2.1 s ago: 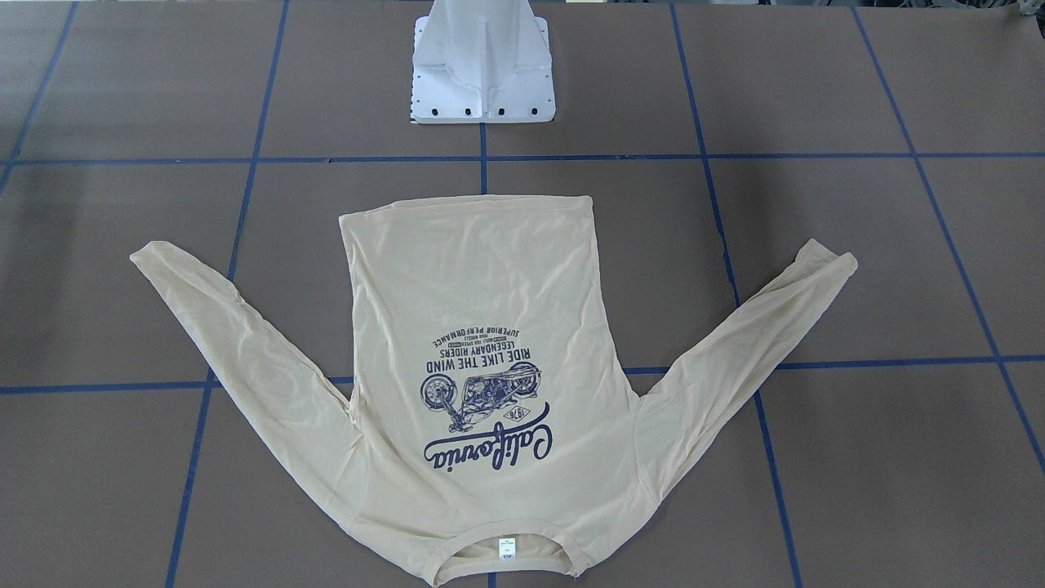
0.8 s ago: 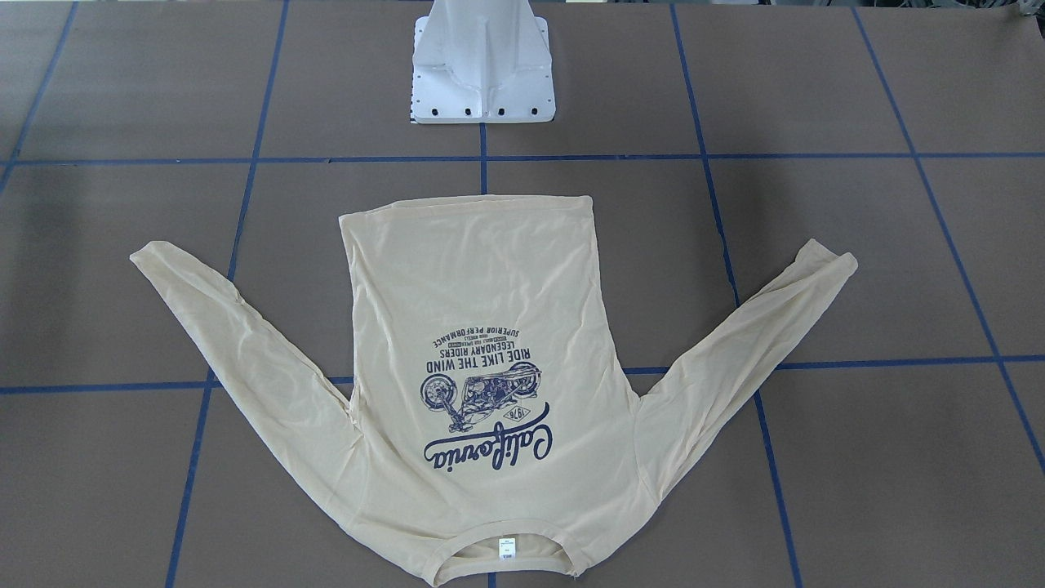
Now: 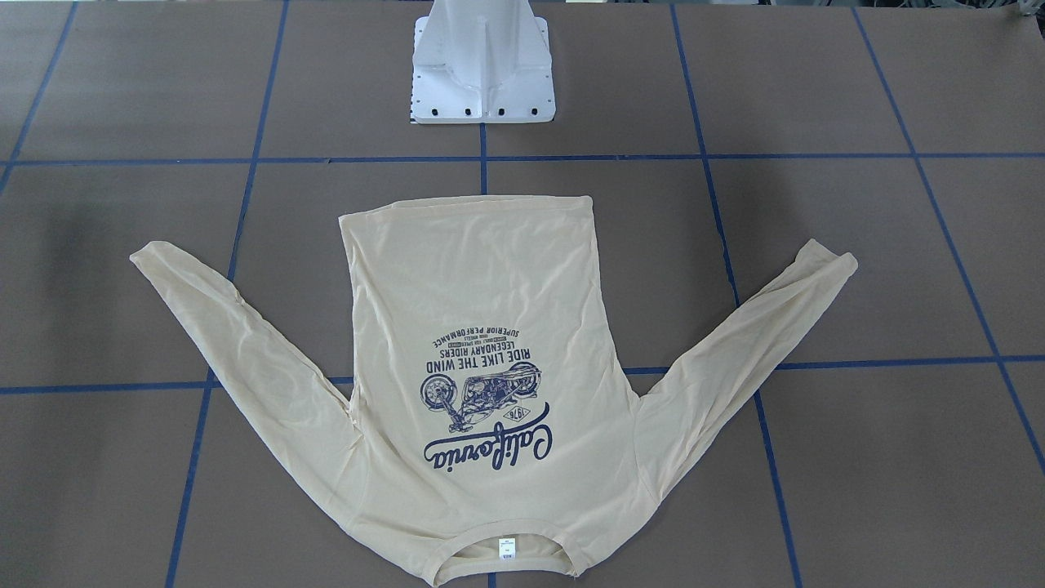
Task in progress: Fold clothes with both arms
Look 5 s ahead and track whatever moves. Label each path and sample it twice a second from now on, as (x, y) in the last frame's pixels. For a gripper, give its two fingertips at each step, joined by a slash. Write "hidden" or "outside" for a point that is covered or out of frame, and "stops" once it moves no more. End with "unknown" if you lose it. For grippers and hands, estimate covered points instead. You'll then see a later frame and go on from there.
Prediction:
robot's right gripper: outside (79, 314)/(11, 341) (154, 293)/(99, 312) (160, 273)/(108, 289) (172, 258)/(123, 273) (173, 250)/(124, 264) (173, 251)/(130, 263) (170, 254)/(138, 263) (166, 256)/(165, 256) (167, 239)/(166, 239) (233, 283)/(232, 283)

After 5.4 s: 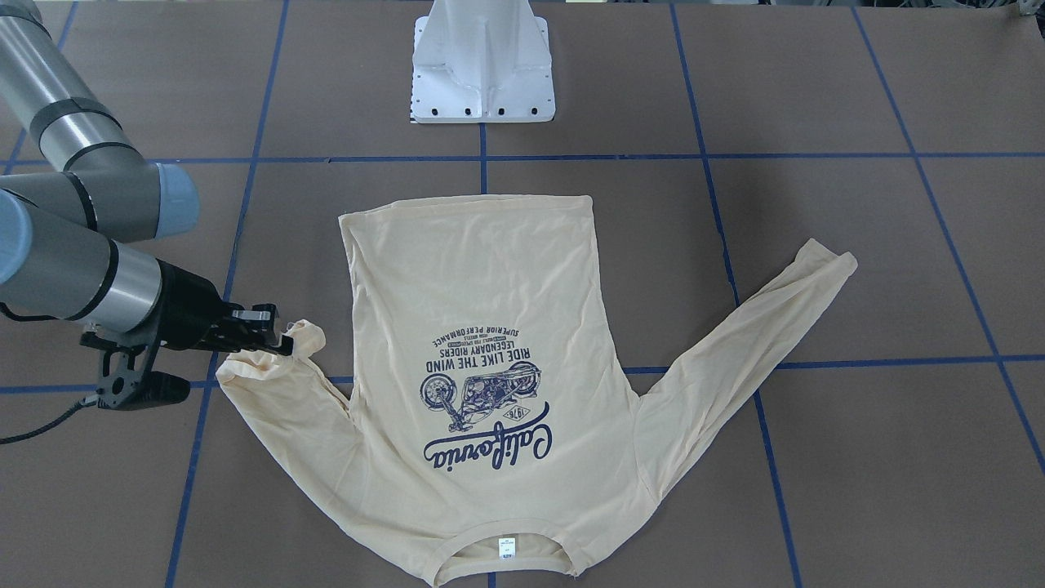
cream long-sleeve printed shirt: (495, 402) (502, 403) (507, 403) (511, 402) (515, 400) stops
robot's right gripper: (290, 347)/(289, 347) (384, 410)/(383, 410) (486, 435)/(485, 435) (567, 448)/(566, 449) (608, 455)/(607, 455) (653, 426)/(652, 427) (655, 394)/(654, 394) (648, 388)/(644, 390) (681, 375)/(637, 391) (680, 367)/(614, 387) (651, 372)/(590, 387)

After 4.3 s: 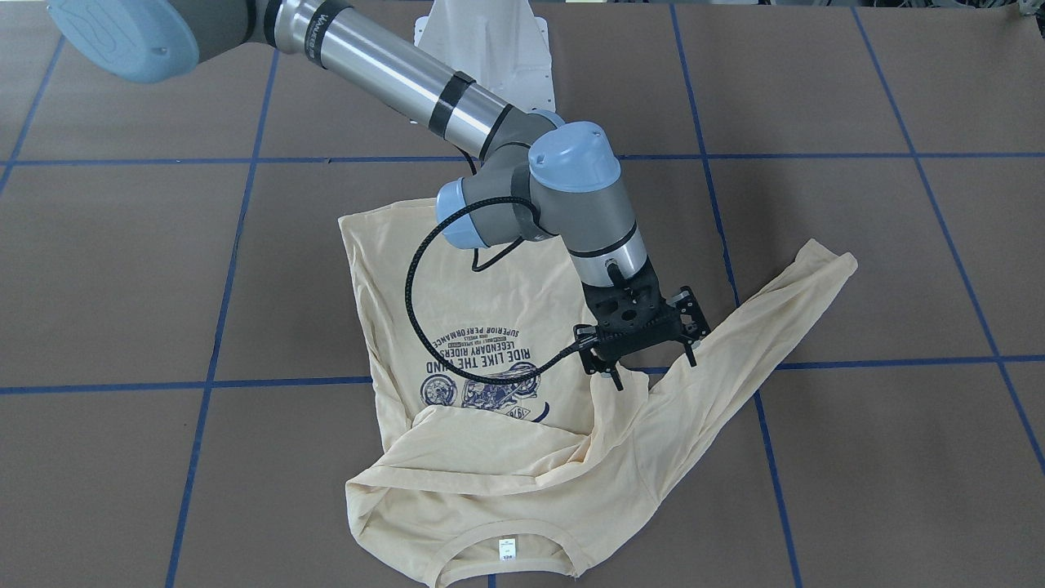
robot's right gripper: (688, 368)/(627, 388) (664, 371)/(600, 388) (640, 372)/(585, 384) (626, 368)/(583, 376) (620, 366)/(583, 373) (606, 370)/(601, 371) (613, 372)/(613, 372) (628, 397)/(628, 397) (638, 416)/(638, 416) (694, 410)/(656, 415) (738, 393)/(659, 403)

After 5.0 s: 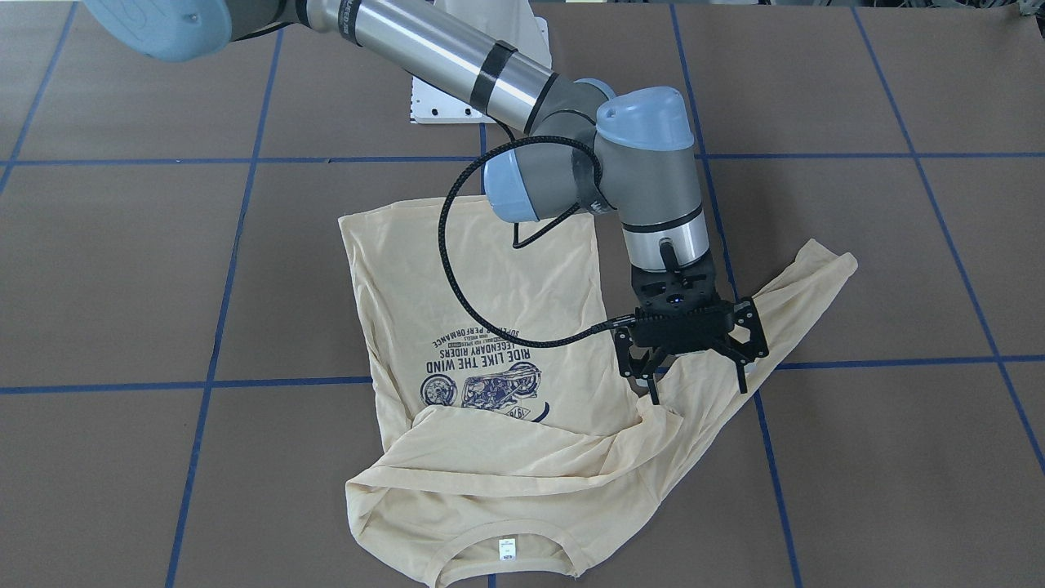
robot's left gripper: outside outside outside/(1039, 263) (989, 274)/(950, 264) (915, 289)/(876, 284) (873, 288)/(834, 286) (872, 278)/(833, 277) (866, 272)/(827, 271) (853, 265)/(819, 263) (846, 262)/(820, 260) (845, 261)/(819, 259)
robot's right gripper: (738, 393)/(659, 403) (680, 379)/(600, 389) (587, 362)/(515, 369) (498, 335)/(432, 342) (464, 313)/(400, 321) stops

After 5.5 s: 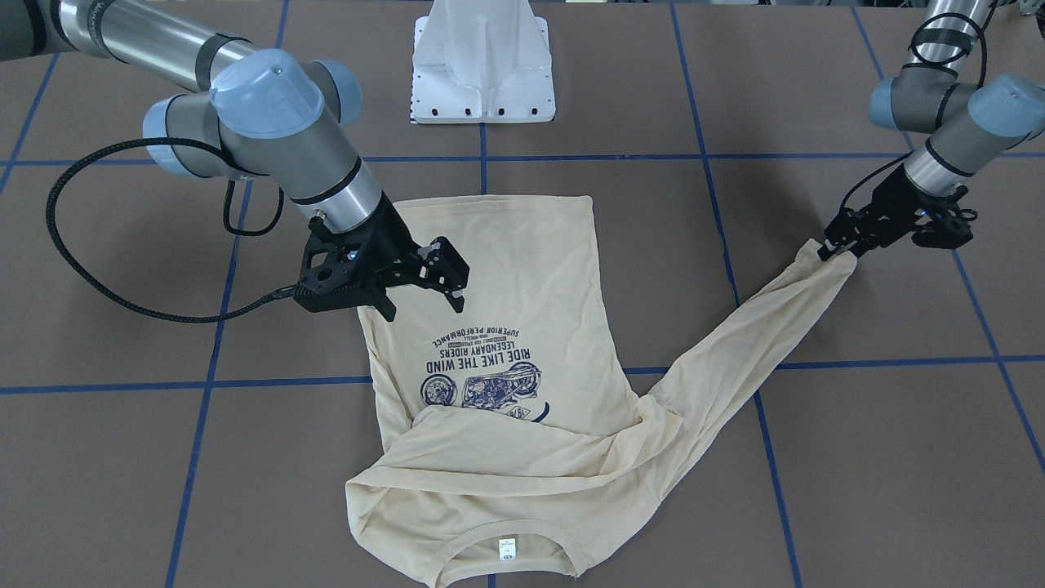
cream long-sleeve printed shirt: (521, 395) (521, 395) (520, 396) (519, 396) (517, 397) (512, 398) (506, 398) (502, 398) stops
robot's left gripper: (847, 260)/(820, 258) (832, 260)/(830, 260) (822, 254)/(821, 254) (793, 252)/(793, 252) (767, 306)/(766, 306) (764, 386)/(763, 387) (709, 418)/(708, 418) (597, 427)/(596, 428) (485, 353)/(483, 353) (435, 326)/(434, 326) (422, 370)/(421, 370)
robot's right gripper: (459, 309)/(396, 318) (457, 310)/(395, 318) (455, 310)/(392, 318) (406, 307)/(346, 313) (336, 300)/(276, 307) (286, 287)/(228, 292) (251, 279)/(195, 282) (241, 276)/(185, 278) (234, 272)/(179, 274) (226, 270)/(172, 273) (222, 268)/(168, 271)

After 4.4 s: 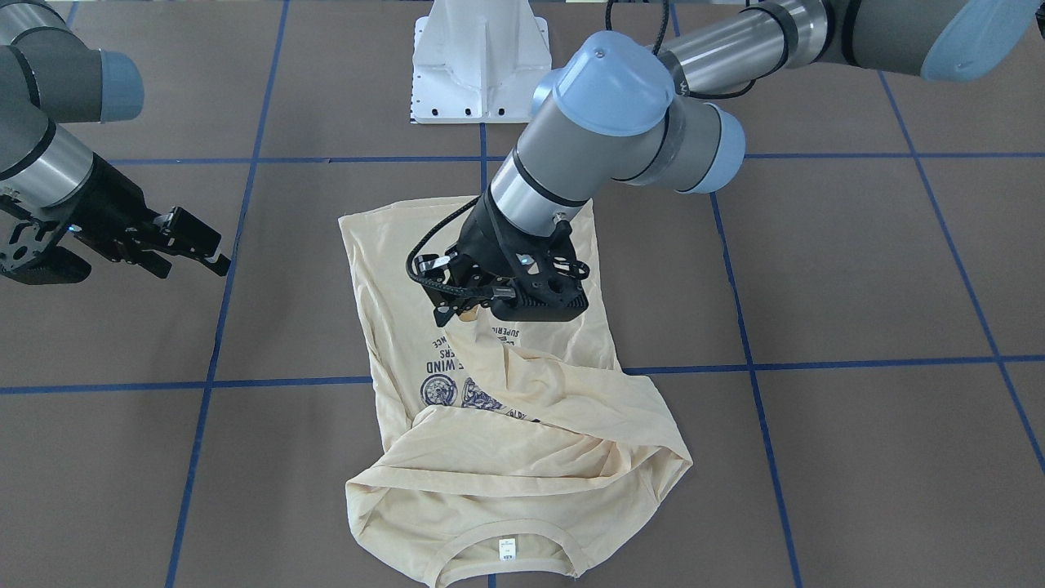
robot's left gripper: (441, 325)/(440, 324) (422, 363)/(420, 363) (414, 384)/(412, 384) (400, 377)/(399, 376) (394, 376)/(393, 376) (386, 370)/(381, 369) (400, 366)/(355, 358) (468, 325)/(410, 311) (576, 256)/(526, 242) (618, 230)/(580, 217) (590, 214)/(556, 206)
robot's right gripper: (226, 271)/(172, 273) (223, 268)/(169, 271) (217, 269)/(164, 271) (214, 270)/(161, 272) (213, 271)/(159, 273) (213, 272)/(159, 274) (214, 270)/(161, 272) (222, 261)/(169, 265) (248, 242)/(196, 247) (285, 223)/(234, 231) (297, 214)/(248, 222)

